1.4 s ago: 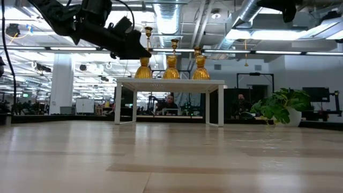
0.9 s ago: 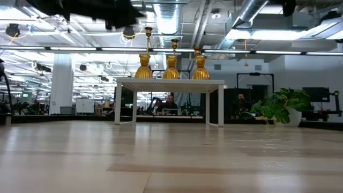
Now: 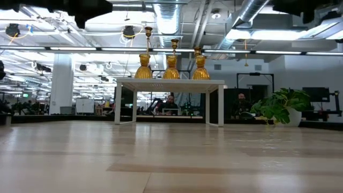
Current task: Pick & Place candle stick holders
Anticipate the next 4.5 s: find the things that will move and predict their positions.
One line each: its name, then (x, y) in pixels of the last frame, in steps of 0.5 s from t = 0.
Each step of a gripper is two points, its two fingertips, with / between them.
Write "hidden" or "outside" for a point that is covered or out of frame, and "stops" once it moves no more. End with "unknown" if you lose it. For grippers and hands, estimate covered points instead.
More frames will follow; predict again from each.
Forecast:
left gripper: (112, 10)/(113, 5) (108, 35)/(108, 31) (105, 51)/(105, 48) (104, 50)/(104, 47) (99, 43)/(100, 40) (91, 47)/(92, 44) (88, 56)/(89, 54) (88, 69)/(89, 67) (88, 77)/(89, 74) (96, 57)/(96, 55)
right gripper: (272, 9)/(270, 2) (270, 30)/(270, 23) (265, 50)/(266, 43) (260, 61)/(262, 55) stops

